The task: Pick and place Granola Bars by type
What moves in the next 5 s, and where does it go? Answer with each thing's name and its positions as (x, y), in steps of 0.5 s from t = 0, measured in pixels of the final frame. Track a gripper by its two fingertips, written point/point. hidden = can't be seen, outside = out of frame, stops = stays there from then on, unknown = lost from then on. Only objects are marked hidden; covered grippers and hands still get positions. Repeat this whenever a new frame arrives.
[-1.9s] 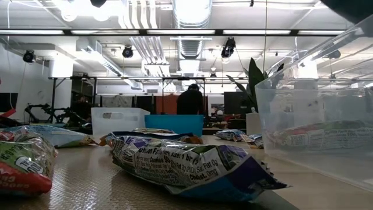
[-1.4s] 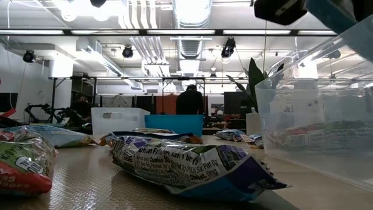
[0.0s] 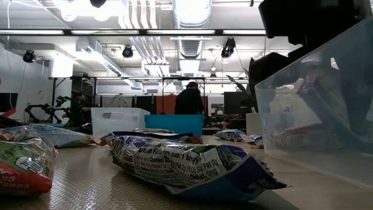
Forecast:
blue granola bar: (341, 114) (337, 139) stops
robot's left gripper: outside outside outside (121, 11)/outside (106, 28)/(113, 15) (94, 48)/(104, 37) (72, 69)/(85, 63) (54, 105)/(70, 101) (43, 126)/(58, 124) (35, 135)/(49, 133) (26, 141)/(35, 141)
robot's right gripper: (349, 128)/(348, 128) (366, 119)/(333, 122) (329, 30)/(295, 45) outside outside outside outside outside outside stops

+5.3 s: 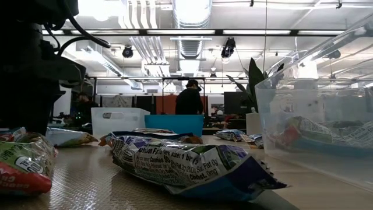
light blue and red granola bar: (49, 137) (49, 137) (76, 77) (102, 17) hidden hidden hidden hidden hidden hidden hidden
robot's left gripper: (26, 141)/(35, 141) (31, 140)/(32, 140) (66, 97)/(66, 96) (108, 25)/(108, 25) outside outside outside outside outside outside outside

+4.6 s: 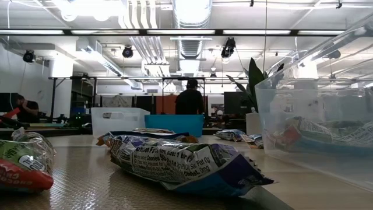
light blue and red granola bar: hidden hidden hidden hidden hidden (344, 79) (347, 102) (351, 143) stops
robot's right gripper: outside outside outside outside outside (336, 53)/(330, 54) (357, 114)/(351, 113) outside/(355, 114) (358, 44)/(308, 52) outside outside

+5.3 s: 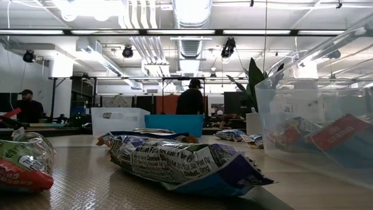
green and red granola bar: (24, 162) (24, 162) (24, 162) (24, 162) (24, 162) (24, 162) (24, 162) (22, 162) (66, 89) (110, 16) hidden
robot's left gripper: outside outside (30, 44)/outside (43, 79)/outside (59, 105)/outside (53, 140)/outside (59, 146)/outside (39, 148)/(10, 151) (27, 145)/(26, 145) (107, 11)/(107, 11) outside

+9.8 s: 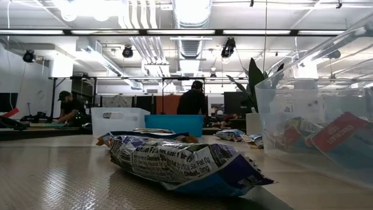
green and red granola bar: hidden (367, 18) (365, 55) (363, 106) stops
robot's right gripper: outside outside outside outside outside/(347, 43) outside outside outside outside outside outside

